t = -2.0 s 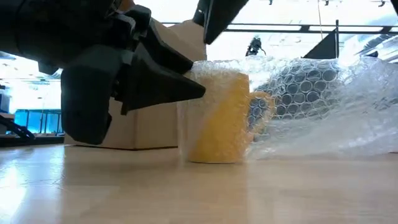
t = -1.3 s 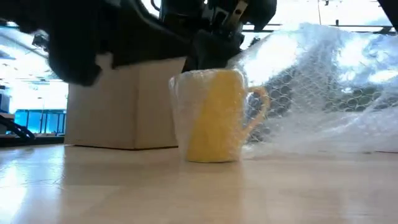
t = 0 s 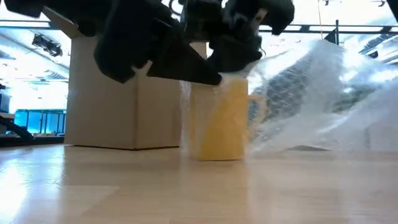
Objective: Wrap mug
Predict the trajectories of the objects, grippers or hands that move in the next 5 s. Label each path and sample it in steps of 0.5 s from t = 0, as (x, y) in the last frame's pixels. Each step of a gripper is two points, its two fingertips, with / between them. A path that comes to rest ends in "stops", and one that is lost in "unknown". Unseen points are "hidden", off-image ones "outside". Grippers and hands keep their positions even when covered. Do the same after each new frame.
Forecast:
yellow mug: (221, 118) (218, 118) (218, 119) (211, 119) (208, 119) (204, 120) (205, 115) (187, 112) (164, 110) (167, 110) (176, 112)
bubble wrap sheet: (302, 103) (302, 100) (302, 101) (299, 99) (298, 98) (294, 103) (290, 110) (279, 101) (267, 89) (268, 87) (272, 87)
left gripper: (221, 80)/(210, 73) (207, 77)/(211, 74) (193, 86)/(204, 80) (197, 92)/(211, 78) (198, 95)/(211, 78) (206, 90)/(204, 81) (198, 91)/(191, 53) (173, 73)/(175, 39) (146, 51)/(159, 29) (136, 62)/(148, 46) (130, 82)/(138, 69)
right gripper: (221, 87)/(208, 78) (218, 96)/(208, 90) (218, 96)/(208, 90) (215, 94)/(205, 86) (215, 93)/(204, 84) (215, 86)/(204, 77) (223, 51)/(211, 40) (211, 55)/(197, 44) (193, 71)/(178, 59) (195, 77)/(180, 63) (202, 80)/(187, 65)

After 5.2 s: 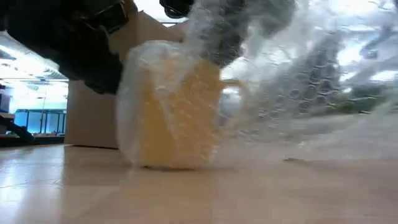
yellow mug: (179, 112) (193, 110) (204, 110) (208, 112) (212, 113) (216, 115) (222, 116) (223, 116) (225, 116) (234, 117) (240, 118)
bubble wrap sheet: (274, 87) (279, 87) (286, 87) (290, 87) (293, 87) (297, 88) (300, 89) (302, 89) (302, 93) (305, 90) (308, 92)
left gripper: (127, 90)/(134, 78) (142, 76)/(131, 77) (159, 55)/(124, 73) (155, 61)/(120, 76) (152, 68)/(116, 79) (157, 70)/(119, 79) (173, 63)/(131, 73) (179, 61)/(135, 71) (178, 64)/(134, 72) (173, 68)/(130, 73) (171, 71)/(127, 75)
right gripper: (205, 81)/(190, 65) (209, 76)/(192, 59) (215, 78)/(199, 62) (207, 79)/(189, 64) (200, 80)/(180, 66) (200, 80)/(178, 66) (210, 78)/(188, 62) (209, 80)/(187, 67) (207, 86)/(185, 77) (221, 79)/(199, 65) (222, 86)/(200, 74)

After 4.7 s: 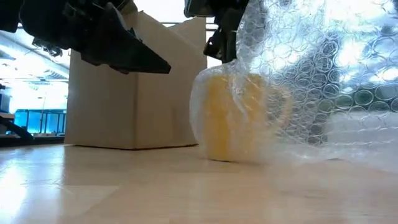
yellow mug: (239, 118) (240, 118) (241, 118) (243, 118) (244, 118) (268, 106) (283, 100) hidden hidden (348, 3) (225, 30)
bubble wrap sheet: (308, 87) (308, 95) (311, 87) (311, 90) (311, 92) (319, 99) (327, 96) (370, 47) (387, 16) (345, 68) (285, 86)
left gripper: (170, 70)/(127, 73) (171, 72)/(127, 77) (170, 78)/(130, 82) (166, 82)/(127, 84) (163, 86)/(124, 86) (168, 86)/(131, 87) (200, 75)/(170, 79) (323, 53)/(287, 76) (369, 42)/(285, 76) outside outside
right gripper: (229, 72)/(206, 55) (218, 96)/(195, 87) (235, 70)/(215, 52) (237, 89)/(219, 77) (239, 109)/(224, 103) (253, 74)/(232, 68) (261, 53)/(236, 47) outside outside outside (246, 19)/(236, 9)

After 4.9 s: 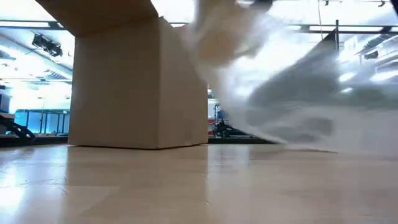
yellow mug: (221, 28) (243, 40) (333, 103) (354, 93) (367, 128) (372, 128) (381, 128) (382, 128) (379, 128) (376, 131) (227, 121)
bubble wrap sheet: (292, 84) (255, 93) (274, 106) (267, 118) (280, 124) (288, 122) (292, 119) (295, 118) (295, 119) (295, 119) (271, 109)
left gripper: outside outside (230, 109)/(215, 112) (218, 152)/(274, 137) (215, 156)/(274, 137) (216, 157)/(276, 134) (217, 156)/(287, 134) (218, 156)/(290, 131) (219, 156)/(290, 131) (219, 156)/(289, 131) (219, 156)/(280, 134)

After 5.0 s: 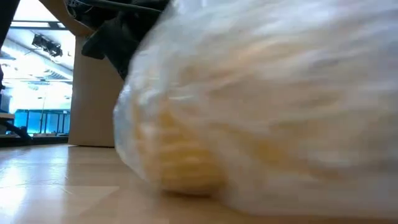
yellow mug: (227, 121) (218, 118) (208, 115) (199, 112) (257, 105) (263, 104) (271, 104) (290, 111) (303, 121) (300, 121) (298, 121)
bubble wrap sheet: (271, 109) (258, 110) (246, 111) (233, 112) (282, 111) (289, 114) (295, 114) (311, 112) (320, 111) stops
left gripper: (219, 156)/(280, 134) (190, 159)/(237, 141) (162, 162)/(195, 148) (134, 165)/(152, 156) (203, 154)/(212, 150) (218, 155)/(224, 151) (219, 157)/(224, 153) (223, 156)/(226, 153) stops
right gripper: outside outside outside (280, 81)/(267, 56) (292, 82)/(281, 59) (277, 88)/(268, 63) (286, 89)/(277, 65) (315, 90)/(305, 70) (342, 92)/(332, 72) (349, 95)/(339, 74) (352, 97)/(343, 76)

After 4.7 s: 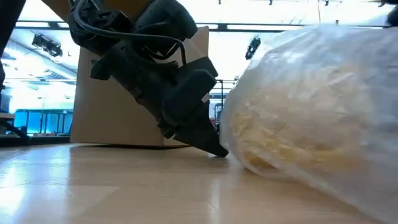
yellow mug: (298, 121) (298, 121) (298, 121) (298, 121) (295, 121) (259, 121) (261, 121) (267, 123) (261, 121) (248, 118) (250, 118)
bubble wrap sheet: (320, 113) (320, 113) (320, 112) (320, 111) (320, 115) (287, 126) (289, 118) (301, 108) (293, 106) (272, 110) (268, 113)
left gripper: (225, 156)/(228, 152) (226, 156)/(229, 152) (226, 156)/(229, 152) (226, 156)/(229, 152) (228, 157)/(231, 153) (225, 157)/(229, 154) (222, 157)/(226, 154) (222, 157)/(226, 154) (221, 157)/(225, 154) (217, 157)/(221, 154) (214, 157)/(218, 154)
right gripper: (351, 96)/(342, 75) (353, 98)/(344, 76) (354, 100)/(345, 78) (354, 100)/(345, 78) (351, 100)/(342, 78) (296, 108)/(287, 83) (317, 101)/(309, 73) (360, 100)/(357, 68) (356, 113)/(358, 81) (305, 116)/(305, 86) (320, 95)/(316, 74)

